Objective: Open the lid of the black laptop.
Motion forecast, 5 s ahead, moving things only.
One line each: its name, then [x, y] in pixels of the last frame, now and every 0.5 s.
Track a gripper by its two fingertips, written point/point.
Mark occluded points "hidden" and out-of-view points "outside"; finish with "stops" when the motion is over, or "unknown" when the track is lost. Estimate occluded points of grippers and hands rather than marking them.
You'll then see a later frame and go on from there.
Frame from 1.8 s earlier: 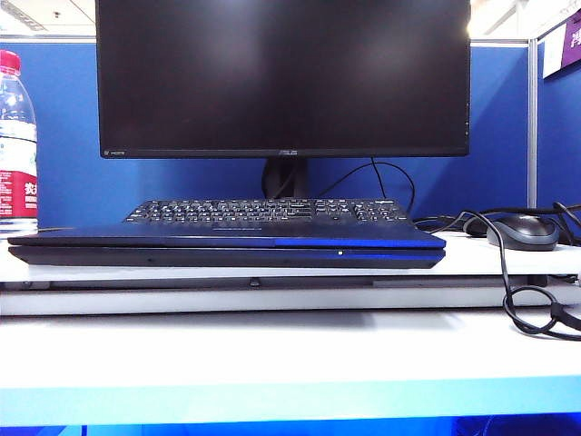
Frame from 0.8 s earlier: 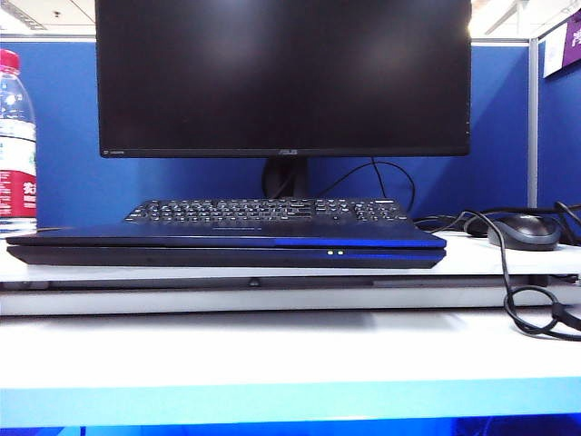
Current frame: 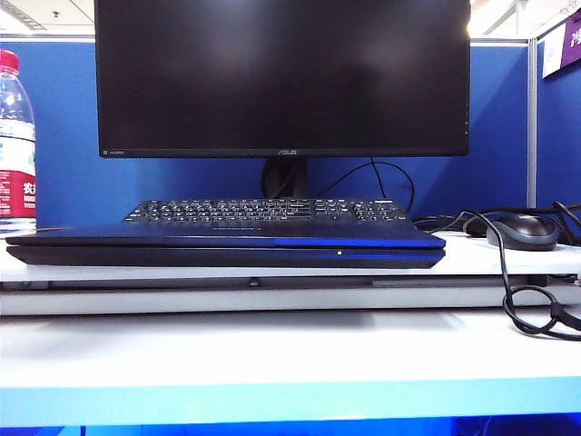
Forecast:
robot's left gripper: outside [132, 17]/[132, 17] [93, 177]/[93, 177] [86, 228]/[86, 228] [111, 260]/[111, 260] [126, 251]/[126, 251] [132, 247]/[132, 247] [132, 252]/[132, 252] [133, 251]/[133, 251] [127, 251]/[127, 251] [133, 235]/[133, 235]
robot's right gripper: outside outside [329, 119]/[329, 119] [325, 218]/[325, 218] [340, 216]/[340, 216] [350, 239]/[350, 239] [365, 235]/[365, 235] [362, 236]/[362, 236] [366, 247]/[366, 247] stops

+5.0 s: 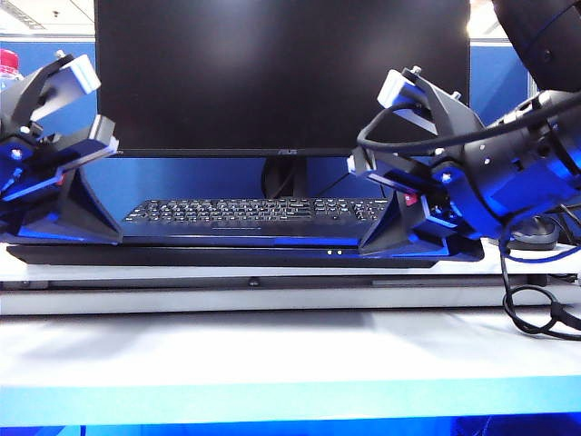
black laptop: [231, 245] [231, 245] [231, 245] [231, 245] [231, 245] [231, 239] [232, 221] [235, 193] [238, 174] [240, 159] [243, 153]
robot's left gripper: [133, 236]/[133, 236] [122, 247]/[122, 247] [104, 248]/[104, 248] [105, 247]/[105, 247] [107, 244]/[107, 244] [108, 235]/[108, 235] [125, 205]/[125, 205] [143, 155]/[143, 155] [140, 115]/[140, 115] [150, 64]/[150, 64] [157, 47]/[157, 47]
robot's right gripper: [365, 247]/[365, 247] [365, 246]/[365, 246] [364, 243]/[364, 243] [365, 244]/[365, 244] [375, 245]/[375, 245] [379, 234]/[379, 234] [368, 208]/[368, 208] [347, 159]/[347, 159] [352, 121]/[352, 121] [346, 82]/[346, 82] [350, 44]/[350, 44]

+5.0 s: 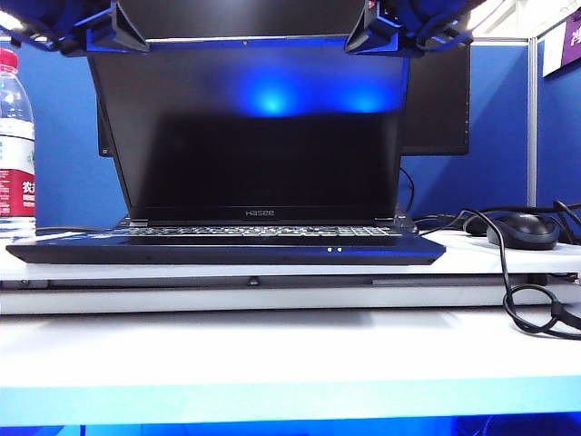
black laptop: [243, 153] [243, 153] [243, 153] [243, 153] [244, 153] [246, 154] [248, 158] stops
robot's left gripper: [158, 47]/[158, 47] [161, 20]/[161, 20] outside [165, 78]/[165, 78] [158, 53]/[158, 53] [163, 45]/[163, 45] [173, 43]/[173, 43] [186, 78]/[186, 78] [193, 72]/[193, 72] [198, 78]/[198, 78] outside
robot's right gripper: [350, 44]/[350, 44] [350, 40]/[350, 40] [350, 42]/[350, 42] [348, 41]/[348, 41] [348, 42]/[348, 42] [335, 37]/[335, 37] [347, 43]/[347, 43] [347, 51]/[347, 51] [350, 68]/[350, 68] [346, 71]/[346, 71] outside

